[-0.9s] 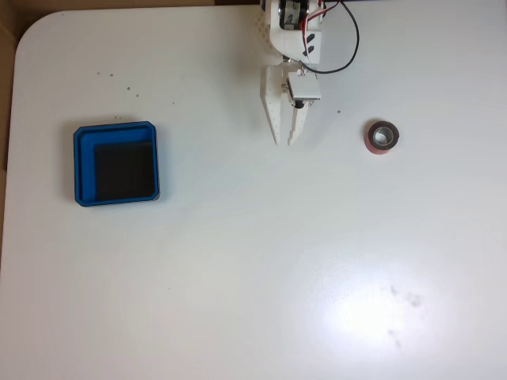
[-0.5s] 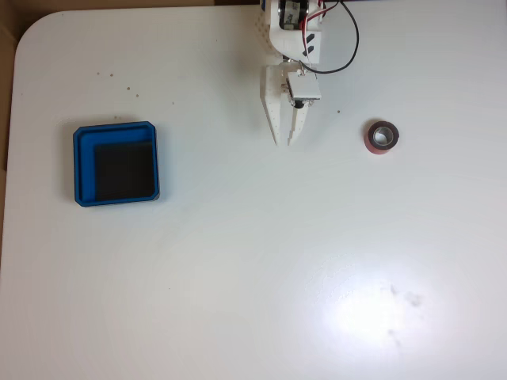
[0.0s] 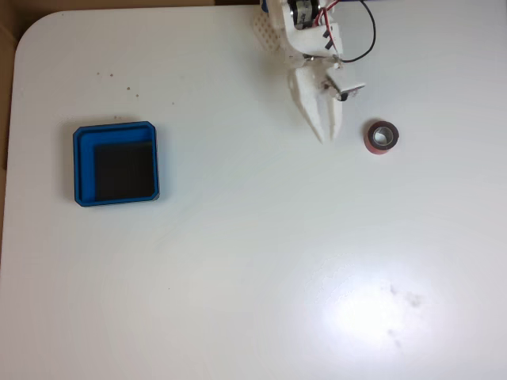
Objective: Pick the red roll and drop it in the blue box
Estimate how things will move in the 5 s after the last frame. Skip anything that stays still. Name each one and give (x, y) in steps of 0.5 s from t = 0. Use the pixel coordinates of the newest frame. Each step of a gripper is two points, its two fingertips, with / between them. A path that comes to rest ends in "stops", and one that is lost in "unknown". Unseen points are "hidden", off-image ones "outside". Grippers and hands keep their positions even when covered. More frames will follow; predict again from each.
gripper: (330, 142)/(331, 142) (390, 115)/(391, 114) (390, 116)/(391, 115) (407, 130)/(408, 129) (400, 135)/(401, 134) (394, 144)/(409, 137) (391, 147)/(408, 140) (379, 161)/(397, 154) (373, 159)/(390, 153) (369, 158)/(383, 153) (376, 162)/(376, 161)

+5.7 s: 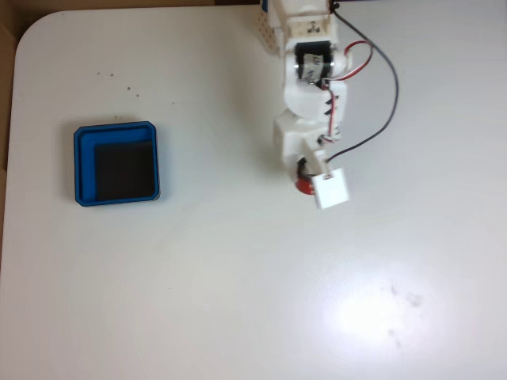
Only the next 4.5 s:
red tape roll: (313, 175) (197, 143) (161, 131) (141, 137) (116, 161) (121, 168) stops
gripper: (296, 189)/(297, 189) (158, 140)/(158, 141) (133, 115)/(133, 115) (113, 135)/(113, 135) (101, 154)/(101, 154) (98, 150)/(98, 159) (86, 126)/(86, 139) (131, 92)/(132, 93) (191, 117)/(192, 118) (267, 144)/(268, 144)

